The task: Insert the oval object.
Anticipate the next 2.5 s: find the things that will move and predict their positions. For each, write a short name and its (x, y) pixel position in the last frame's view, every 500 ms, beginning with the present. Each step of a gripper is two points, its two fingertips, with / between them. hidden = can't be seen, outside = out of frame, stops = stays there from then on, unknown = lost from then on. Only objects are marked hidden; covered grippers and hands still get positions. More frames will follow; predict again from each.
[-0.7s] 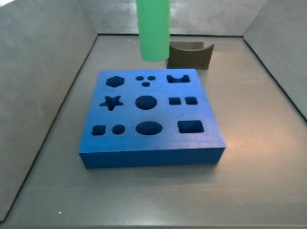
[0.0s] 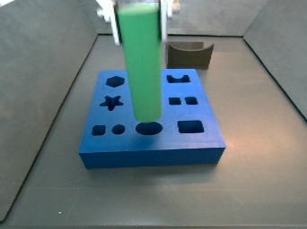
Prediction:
green oval peg: (143, 67) (141, 81) (141, 87) (146, 90) (147, 104) (146, 115)
gripper: (157, 37)/(125, 39) (152, 57)/(123, 58) (154, 65)/(125, 65) (160, 68)/(131, 67) (161, 84)/(135, 83) (159, 96)/(134, 94)

